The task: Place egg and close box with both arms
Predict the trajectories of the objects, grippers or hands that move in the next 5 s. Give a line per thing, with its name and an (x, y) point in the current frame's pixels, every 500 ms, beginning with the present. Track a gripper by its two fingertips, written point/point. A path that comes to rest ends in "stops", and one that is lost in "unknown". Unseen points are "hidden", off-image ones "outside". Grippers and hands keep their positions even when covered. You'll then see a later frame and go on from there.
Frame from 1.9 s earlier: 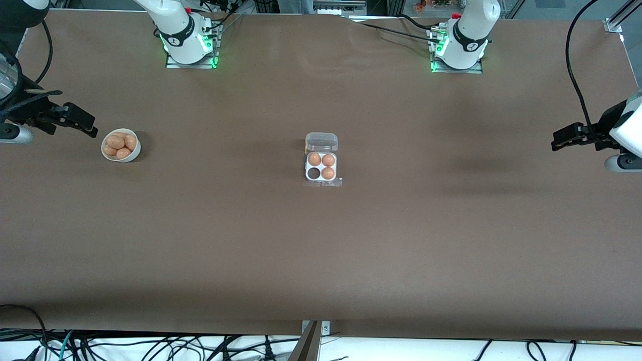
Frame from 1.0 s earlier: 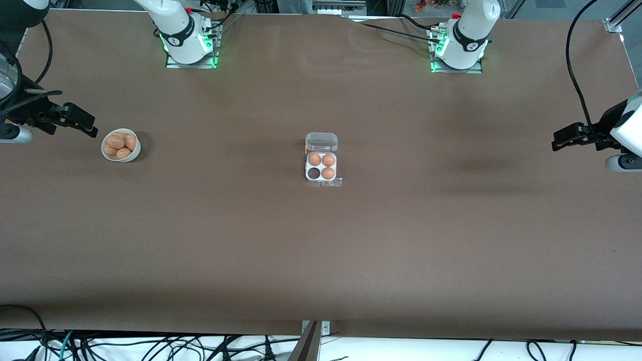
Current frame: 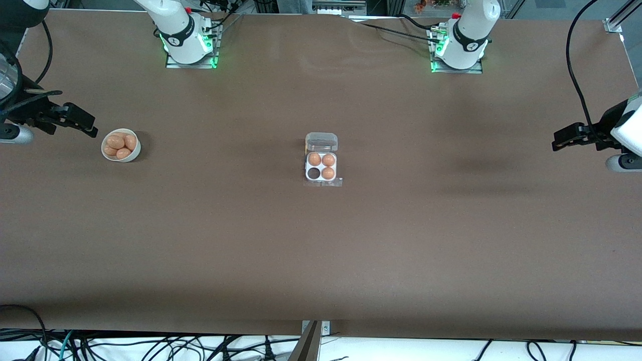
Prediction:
robot's right gripper: (56, 131)/(94, 134) (56, 131)/(94, 134) (57, 131)/(95, 133) (74, 128)/(110, 131) (86, 136)/(117, 139) (81, 140)/(109, 139) (94, 145)/(121, 143) (98, 146)/(124, 144) (100, 146)/(124, 144) (107, 145)/(123, 144) (110, 144)/(123, 143)

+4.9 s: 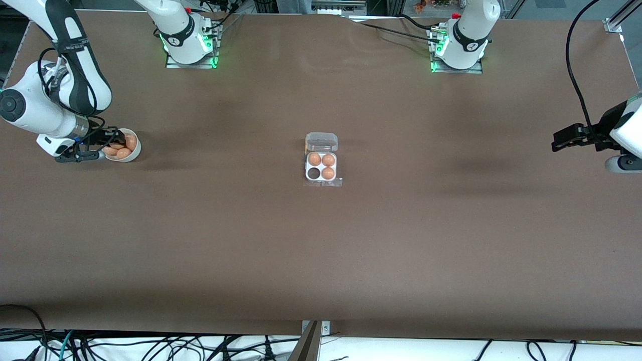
brown egg: (115, 142) (117, 142) (116, 142) (127, 144) (179, 149) (260, 154) (305, 163) (310, 166) (313, 169) stops
robot's right gripper: (109, 144)/(123, 143) (110, 143)/(123, 142) (109, 144)/(122, 143) (109, 148)/(124, 146) (165, 151)/(180, 151) (241, 151)/(255, 155) (288, 157)/(301, 162) (306, 162)/(319, 167) (309, 165)/(321, 170) (308, 168)/(322, 173) (299, 170)/(323, 181)

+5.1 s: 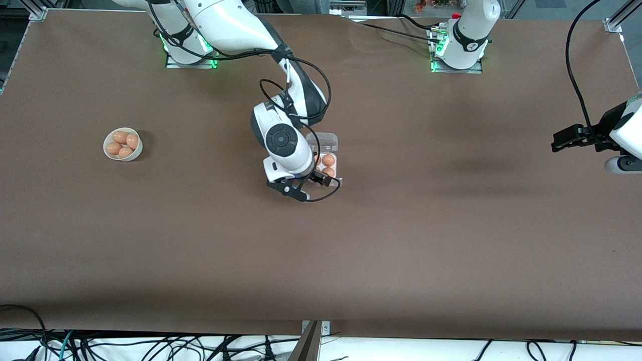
robot's left gripper: (554, 148)/(595, 147) (516, 141)/(554, 145) (437, 120)/(468, 125) (390, 108)/(397, 109) (353, 112)/(354, 112) (332, 118)/(333, 118) (329, 116)/(330, 116) (323, 126)/(323, 126) (327, 140)/(327, 140) (333, 163)/(340, 163) (408, 208)/(439, 204)
robot's right gripper: (297, 172)/(321, 183) (271, 180)/(295, 192) (220, 186)/(247, 196) (181, 186)/(209, 197) (119, 168)/(152, 173) (63, 131)/(99, 135) (38, 126)/(77, 131) (49, 131)/(88, 134) stops

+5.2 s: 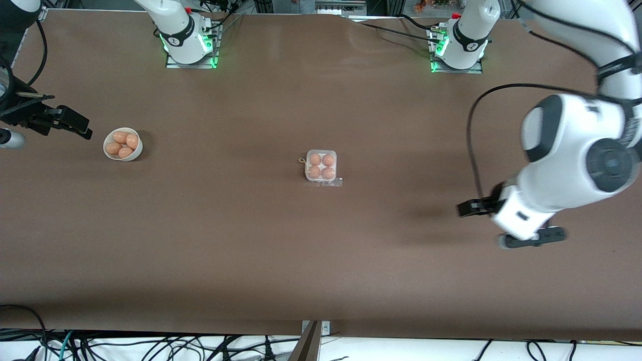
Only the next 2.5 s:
robot's left gripper: (460, 213)/(494, 208) (519, 207)/(557, 199) (555, 166)/(597, 162) (534, 148)/(573, 147) stops

